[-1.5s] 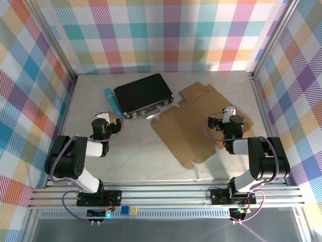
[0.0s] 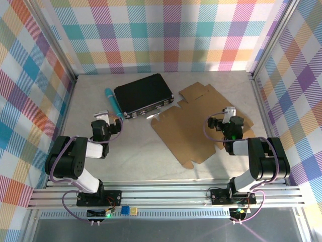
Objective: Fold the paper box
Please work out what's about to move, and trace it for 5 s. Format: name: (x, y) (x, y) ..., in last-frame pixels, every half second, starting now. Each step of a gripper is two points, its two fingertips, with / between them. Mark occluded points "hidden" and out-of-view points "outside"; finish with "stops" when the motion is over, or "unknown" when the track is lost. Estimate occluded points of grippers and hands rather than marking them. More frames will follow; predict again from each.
brown cardboard box: (200, 124) (200, 124) (200, 124) (200, 124) (200, 124) (200, 124) (199, 125) (192, 126) (189, 127) stops
robot's left gripper: (101, 120)/(117, 118) (90, 103)/(109, 98) (100, 73)/(111, 61) (155, 146)/(164, 141) (165, 142)/(173, 137) (175, 139)/(182, 135) (169, 144)/(176, 141) (150, 140)/(158, 138) (164, 138)/(172, 136) (172, 144)/(179, 142) (171, 145)/(179, 143)
robot's right gripper: (212, 116)/(229, 116) (230, 101)/(249, 106) (251, 69)/(263, 85) (214, 145)/(220, 154) (213, 141)/(218, 152) (227, 134)/(233, 146) (235, 126)/(240, 138) (239, 123)/(247, 135) (232, 132)/(241, 143) (226, 136)/(234, 147) (224, 132)/(229, 141)

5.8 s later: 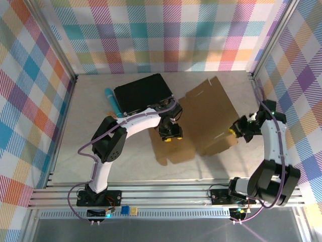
brown cardboard box: (191, 121) (194, 92) (176, 91) (175, 95) (174, 100) (167, 99) (158, 103) (160, 111) (163, 109) (161, 107) (160, 107)
robot's left gripper: (171, 140)/(179, 138) (177, 78)/(190, 73) (157, 73)/(168, 56) (152, 80)/(156, 72) (155, 74)/(155, 73) (159, 85)/(160, 85) (160, 100)/(161, 100) (158, 108)/(158, 109) (160, 108)/(160, 108) (153, 101)/(153, 102) (150, 101)/(151, 102)
robot's right gripper: (230, 131)/(230, 131) (229, 91)/(229, 91) (214, 85)/(214, 85) (205, 89)/(205, 89) (203, 91)/(220, 88) (213, 68)/(232, 68) (197, 65)/(205, 77) (190, 66)/(196, 83) (188, 67)/(193, 83) (203, 82)/(221, 71) (192, 87)/(199, 72)

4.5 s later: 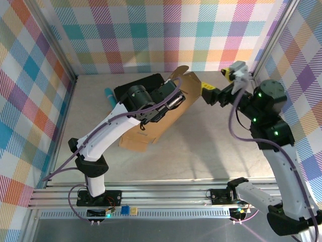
brown cardboard box: (161, 107) (160, 107) (159, 106) (158, 92) (163, 85) (167, 89) (168, 91) (168, 91) (173, 89) (181, 88) (185, 86)
robot's left gripper: (153, 101)/(153, 102) (150, 101)/(151, 102) (149, 99)/(152, 101) (100, 81)/(115, 70) (127, 87)/(123, 70) (124, 76)/(115, 60) (127, 71)/(125, 67) (129, 67)/(129, 67) (143, 62)/(143, 62) (149, 63)/(148, 63) (152, 66)/(152, 65)
robot's right gripper: (202, 82)/(220, 71) (191, 87)/(199, 73) (189, 79)/(189, 79) (200, 60)/(200, 60) (200, 64)/(200, 64) (203, 68)/(203, 68) (203, 68)/(204, 68) (206, 72)/(219, 70) (214, 80)/(215, 92) (177, 70)/(181, 80) (175, 66)/(177, 74)

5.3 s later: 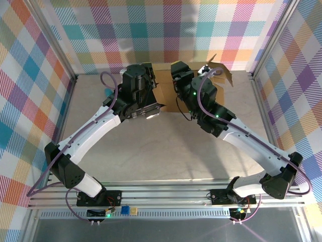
brown cardboard box: (185, 86) (179, 91) (183, 95) (194, 99) (206, 105) (205, 115) (197, 125) stops
robot's left gripper: (152, 66)/(151, 65) (150, 68)/(150, 67) (156, 67)/(156, 66) (157, 68)/(157, 68) (143, 78)/(142, 64) (118, 91)/(121, 81) (128, 97)/(132, 92) (151, 98)/(156, 91) (159, 94)/(163, 86) (163, 98)/(166, 89) (168, 93)/(168, 93)
robot's right gripper: (175, 63)/(176, 69) (177, 65)/(177, 74) (181, 72)/(181, 81) (180, 67)/(180, 68) (204, 74)/(204, 74) (202, 83)/(202, 83) (196, 91)/(196, 92) stops

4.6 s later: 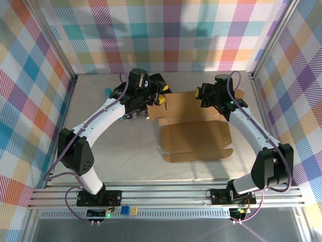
brown cardboard box: (196, 125) (198, 124) (200, 122) (200, 121) (200, 120) (200, 120) (199, 119) (202, 120) (200, 116) (199, 118) (195, 121)
robot's left gripper: (165, 97)/(167, 88) (168, 94)/(169, 91) (133, 113)/(136, 110) (155, 126)/(159, 125) (158, 120)/(160, 118) (166, 112)/(168, 110) (170, 118)/(173, 115) (166, 119)/(173, 117) (148, 115)/(159, 116) (153, 107)/(163, 109) (158, 105)/(158, 105)
robot's right gripper: (196, 91)/(196, 91) (198, 91)/(198, 91) (207, 86)/(207, 86) (209, 84)/(209, 84) (212, 86)/(212, 86) (213, 83)/(213, 84) (212, 84)/(212, 84) (213, 84)/(213, 85) (210, 82)/(210, 82) (208, 87)/(208, 87) (204, 88)/(204, 88)

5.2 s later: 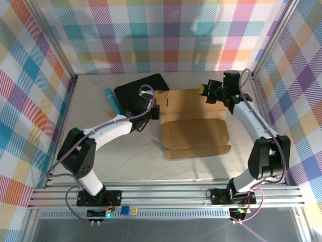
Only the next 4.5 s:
robot's left gripper: (155, 109)/(155, 109) (148, 116)/(156, 116) (127, 109)/(136, 106) (131, 117)/(139, 115) (144, 123)/(150, 123) (155, 126)/(162, 128) (160, 124)/(166, 127) (163, 123)/(169, 127) (165, 123)/(172, 126) (166, 122)/(173, 125)
robot's right gripper: (199, 89)/(199, 89) (193, 94)/(193, 94) (189, 93)/(189, 93) (188, 95)/(188, 95) (188, 97)/(188, 97) (187, 96)/(187, 96) (187, 96)/(187, 97) (187, 97)/(187, 97) (188, 97)/(188, 98) (190, 99)/(190, 99)

